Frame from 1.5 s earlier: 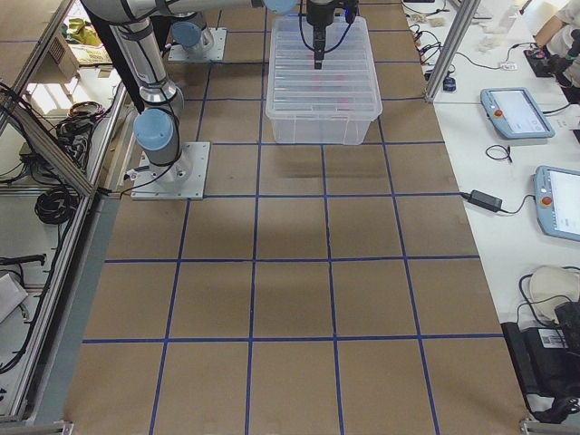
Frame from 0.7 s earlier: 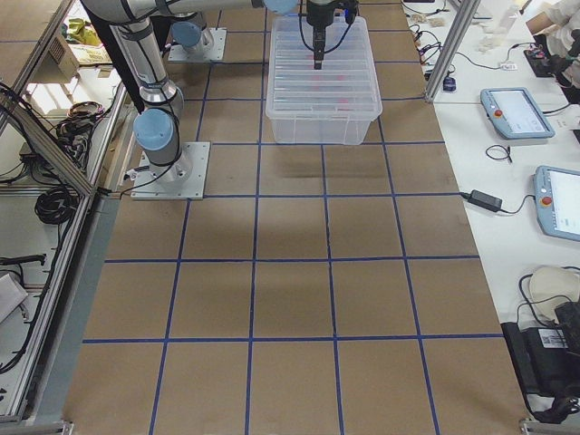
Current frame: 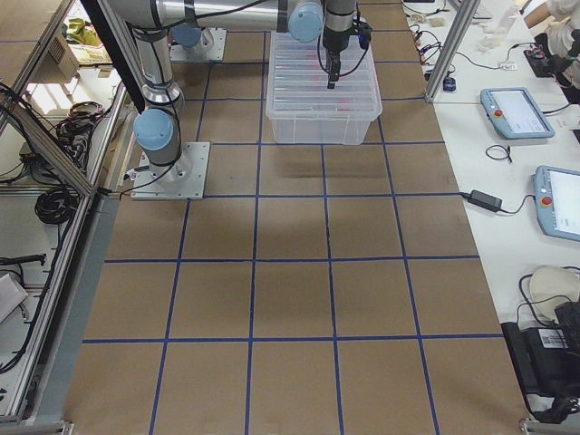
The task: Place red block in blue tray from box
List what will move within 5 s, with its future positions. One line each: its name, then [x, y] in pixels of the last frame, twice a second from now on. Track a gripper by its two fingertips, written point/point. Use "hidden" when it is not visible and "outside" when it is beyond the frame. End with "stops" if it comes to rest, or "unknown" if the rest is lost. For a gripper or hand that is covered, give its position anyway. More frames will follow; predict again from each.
clear plastic box lid: [322, 64] [322, 64] [322, 64] [322, 65] [323, 69] [324, 73] [324, 83] [324, 92] [324, 100] [324, 106] [324, 108]
robot's left gripper: outside outside outside outside outside outside outside outside outside/[317, 10] [319, 13]/[319, 23] [318, 32]/[317, 41]
robot's right gripper: [327, 65]/[327, 82] [335, 87]/[338, 105] [331, 106]/[334, 125] [329, 113]/[332, 131] [331, 118]/[333, 136] [331, 126]/[335, 146] [332, 137]/[337, 157] [333, 150]/[340, 171] [333, 158]/[341, 179] [333, 165]/[340, 187] [332, 169]/[339, 191]

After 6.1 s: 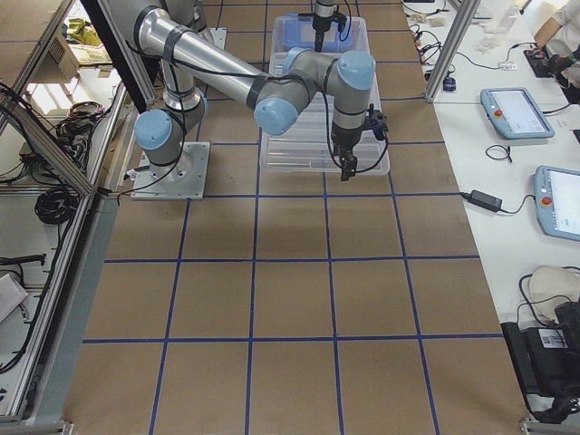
robot's left gripper: [319, 51]/[318, 60] [317, 57]/[316, 66] [316, 59]/[315, 68] [315, 63]/[315, 67] [320, 56]/[320, 59] [324, 30]/[325, 33] outside outside [321, 10]/[321, 12] [319, 23]/[320, 26] [320, 29]/[320, 32]
robot's right gripper: [337, 153]/[344, 177] [325, 96]/[328, 119] [321, 55]/[320, 73] [321, 49]/[319, 67] stops

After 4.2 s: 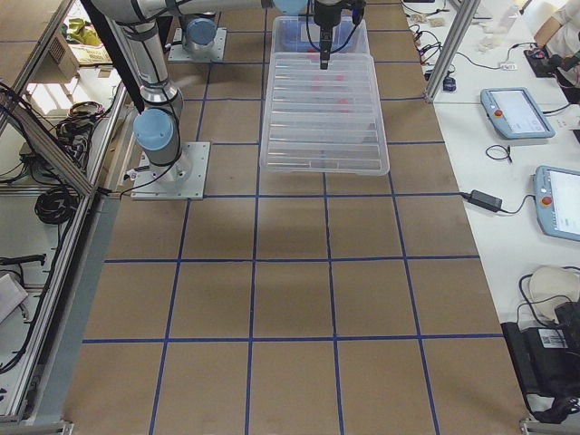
robot's left gripper: [320, 15]/[320, 17] [320, 27]/[320, 29] [320, 29]/[320, 32] [321, 20]/[322, 26] outside outside outside stops

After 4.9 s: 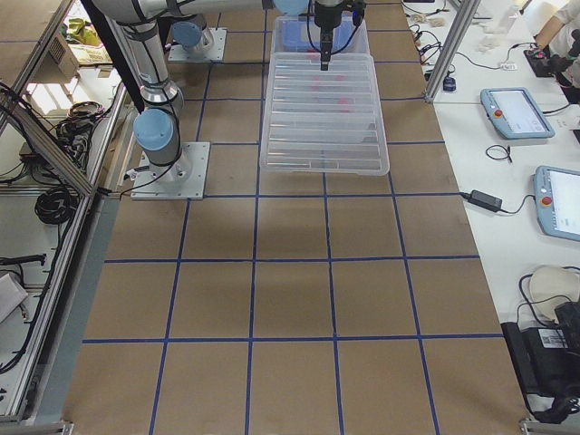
clear plastic box lid: [324, 111] [324, 111] [324, 111] [324, 111] [324, 111] [324, 109] [324, 102] [324, 97] [324, 77] [323, 71] [322, 66]
robot's right gripper: [325, 52]/[324, 69] [330, 68]/[331, 87] [327, 119]/[333, 142] [315, 174]/[321, 199] [309, 186]/[314, 211] [314, 178]/[314, 203] [316, 165]/[315, 190] [317, 153]/[315, 177] [320, 136]/[318, 159] [320, 126]/[319, 147] [319, 120]/[319, 141]

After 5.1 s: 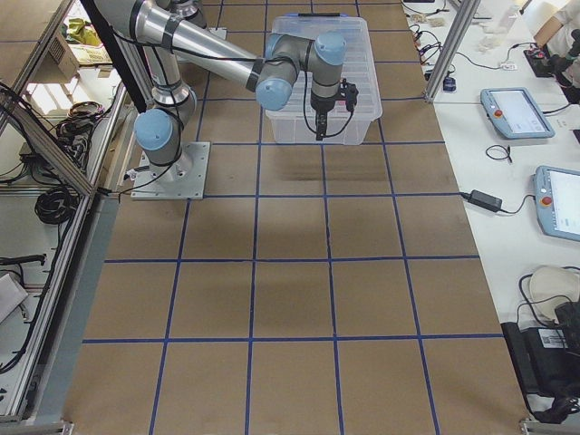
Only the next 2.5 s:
robot's right gripper: [319, 118]/[319, 140] [323, 114]/[324, 135] [326, 91]/[327, 112] [318, 54]/[316, 74] [314, 48]/[312, 66] [314, 49]/[312, 67]

